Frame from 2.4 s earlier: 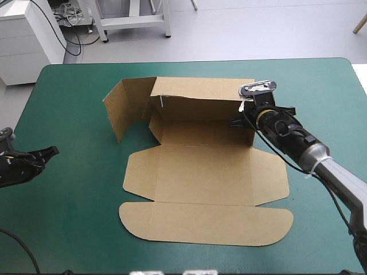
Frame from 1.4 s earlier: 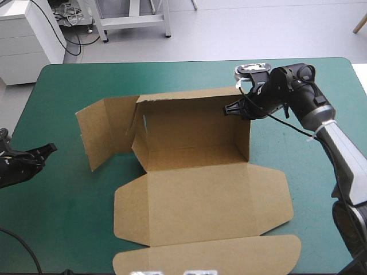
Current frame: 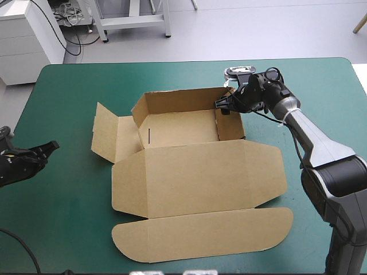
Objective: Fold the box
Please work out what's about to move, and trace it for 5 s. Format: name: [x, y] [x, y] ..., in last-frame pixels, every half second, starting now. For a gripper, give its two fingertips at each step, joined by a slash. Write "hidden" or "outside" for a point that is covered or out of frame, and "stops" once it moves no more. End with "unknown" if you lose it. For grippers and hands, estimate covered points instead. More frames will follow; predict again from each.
brown cardboard box: [194, 174] [194, 174] [194, 174] [194, 174] [193, 176] [199, 145] [191, 136] [181, 144] [183, 147] [188, 153] [198, 151]
left gripper: [56, 142]/[59, 147] [56, 142]/[59, 147] [57, 140]/[61, 145] [57, 139]/[61, 144] [59, 141]/[62, 147] [61, 145]/[63, 151] [66, 147]/[69, 153] [67, 150]/[69, 156] [80, 146]/[81, 151] [108, 133]/[109, 137] [121, 117]/[122, 121]
right gripper: [225, 114]/[245, 112] [229, 86]/[251, 84] [232, 111]/[253, 108] [223, 124]/[245, 121] [232, 122]/[236, 121] [248, 87]/[253, 86] [261, 78]/[268, 77] [251, 87]/[257, 85] [248, 87]/[254, 85] [236, 90]/[241, 88] [236, 89]/[241, 87]

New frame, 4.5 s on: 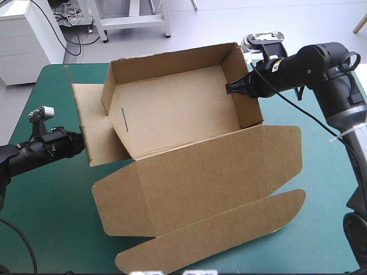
brown cardboard box: [188, 153] [198, 151] [198, 152] [198, 154] [198, 156] [200, 158] [207, 157] [213, 155] [208, 161] [205, 175] [208, 183]
left gripper: [108, 133]/[109, 137] [121, 117]/[122, 121] [121, 111]/[122, 116] [125, 112]/[131, 118] [128, 112]/[139, 121] [132, 112]/[146, 123] [135, 112]/[145, 124] [129, 119]/[134, 126] [128, 118]/[132, 124] [145, 120]/[149, 122] [153, 129]/[157, 129]
right gripper: [236, 90]/[241, 88] [236, 89]/[241, 87] [236, 91]/[241, 89] [230, 93]/[236, 91] [225, 95]/[230, 93] [220, 95]/[225, 94] [218, 92]/[223, 90] [223, 88]/[228, 86] [229, 95]/[234, 94] [242, 110]/[247, 109] [246, 122]/[250, 121]

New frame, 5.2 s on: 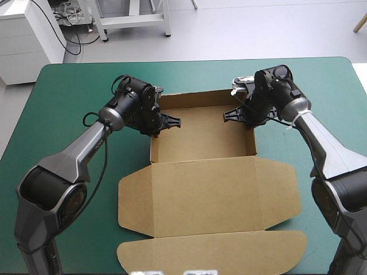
brown cardboard box: [208, 186] [209, 185] [209, 186] [208, 186] [208, 186] [208, 186] [208, 186] [208, 186] [207, 187] [217, 187] [273, 170]
left gripper: [153, 134]/[158, 135] [154, 133]/[159, 134] [149, 138]/[171, 139] [148, 122]/[172, 123] [118, 126]/[141, 130] [89, 135]/[110, 142] [78, 188]/[92, 191] [80, 204]/[90, 207] [81, 213]/[88, 215] stops
right gripper: [247, 128]/[251, 127] [245, 129]/[249, 128] [226, 134]/[254, 131] [226, 130]/[255, 127] [242, 114]/[268, 110] [255, 100]/[278, 96] [239, 115]/[263, 112] [233, 129]/[259, 125] [237, 136]/[251, 134] [249, 131]/[253, 130] [316, 118]/[321, 117]

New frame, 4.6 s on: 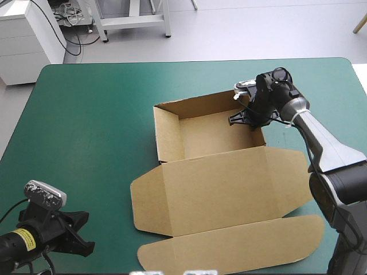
brown cardboard box: [222, 187] [294, 164] [324, 160] [329, 158] stops
left gripper: [81, 213]/[88, 215] [81, 213]/[88, 215] [81, 213]/[88, 215] [81, 217]/[87, 220] [82, 213]/[87, 216] [83, 208]/[88, 210] [85, 202]/[89, 205] [81, 207]/[85, 210] [76, 214]/[81, 217] stops
right gripper: [251, 129]/[256, 128] [342, 113]/[346, 113] [366, 122]/[366, 123] [363, 128]/[366, 135] [344, 129]/[350, 134] [321, 129]/[328, 131] [299, 129]/[307, 128] [302, 157]/[309, 155] [310, 189]/[315, 187] [309, 198]/[315, 197] [318, 198]/[323, 197]

